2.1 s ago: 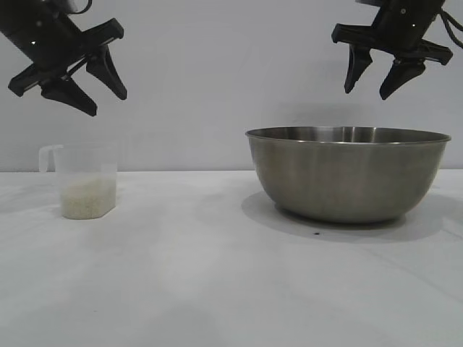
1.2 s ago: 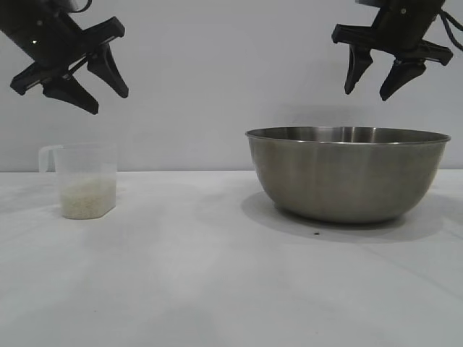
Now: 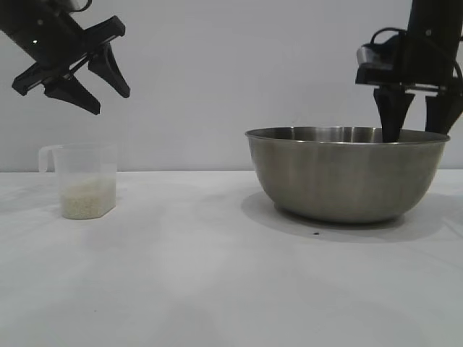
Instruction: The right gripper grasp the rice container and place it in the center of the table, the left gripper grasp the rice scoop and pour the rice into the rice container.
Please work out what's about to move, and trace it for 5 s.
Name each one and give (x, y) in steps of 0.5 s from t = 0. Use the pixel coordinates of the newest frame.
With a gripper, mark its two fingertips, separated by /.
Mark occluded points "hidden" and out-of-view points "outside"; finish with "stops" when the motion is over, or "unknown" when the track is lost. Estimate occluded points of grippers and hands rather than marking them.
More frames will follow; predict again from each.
stainless steel bowl: (348, 173) (331, 173) (288, 175) (252, 180) stops
right gripper: (390, 148)/(433, 150) (399, 168)/(409, 170) (360, 164)/(370, 167) (323, 166)/(345, 170) (325, 136)/(372, 142) outside outside outside outside outside outside

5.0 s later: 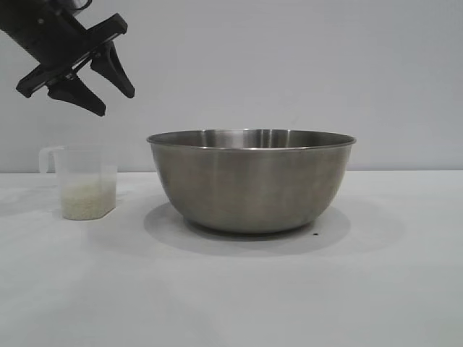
left gripper: (103, 114)/(133, 96) (100, 108)/(129, 94) (69, 59)/(97, 38) outside outside outside outside outside outside (0, 58)/(8, 41) outside

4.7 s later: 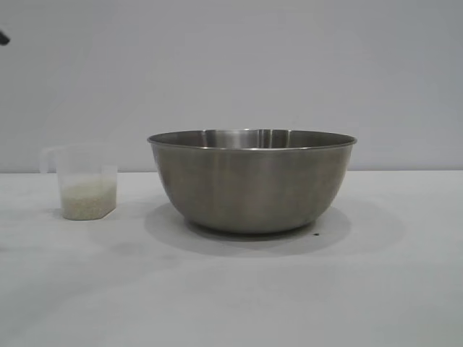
left gripper: (0, 58)/(8, 41) outside outside outside (6, 22)/(48, 22) outside outside outside outside outside (35, 159)/(18, 156)

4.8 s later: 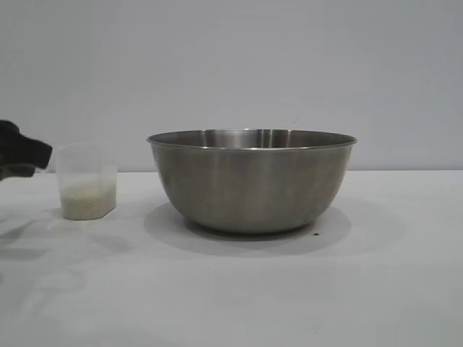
clear plastic measuring cup: (84, 181) (84, 181) (84, 181) (88, 180) (106, 179) (127, 126) (154, 76) (200, 54) (229, 55) (242, 64) (235, 72)
left gripper: (30, 159)/(13, 155) (43, 159)/(25, 156) (51, 159)/(36, 156) (51, 158)/(45, 157) (75, 153)/(69, 152) (106, 98)/(102, 96) (144, 45)/(141, 42) (199, 19)/(198, 13) (238, 17)/(239, 9) (260, 25)/(262, 15) (259, 34)/(263, 24)

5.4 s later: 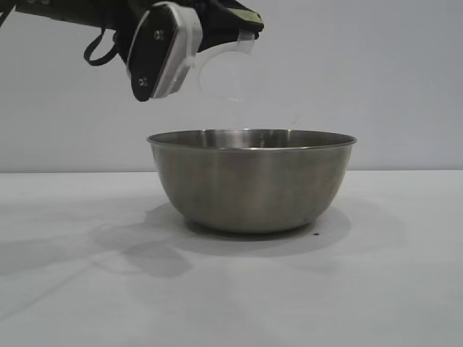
clear plastic measuring cup: (226, 70) (225, 57) (224, 44) (223, 31) (166, 57) (122, 88) (103, 126) (85, 165) (79, 181) stops
left gripper: (258, 35)/(263, 26) (249, 24)/(252, 17) (239, 12)/(242, 9) (230, 0)/(231, 0) (153, 35)/(150, 33) (95, 70)/(90, 68) (75, 105)/(70, 103) (55, 140)/(49, 139) (46, 161)/(36, 159) (46, 172)/(27, 168) (34, 163)/(14, 159)

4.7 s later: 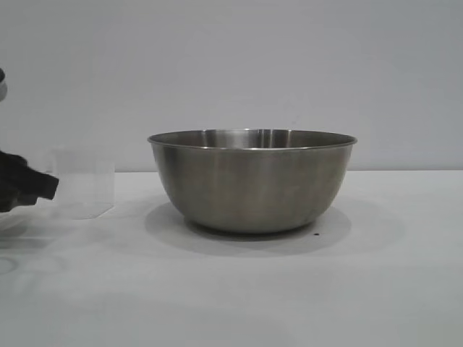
left gripper: (46, 177)/(23, 171) (24, 152)/(7, 149) (20, 121)/(0, 120) outside outside outside outside outside outside outside outside

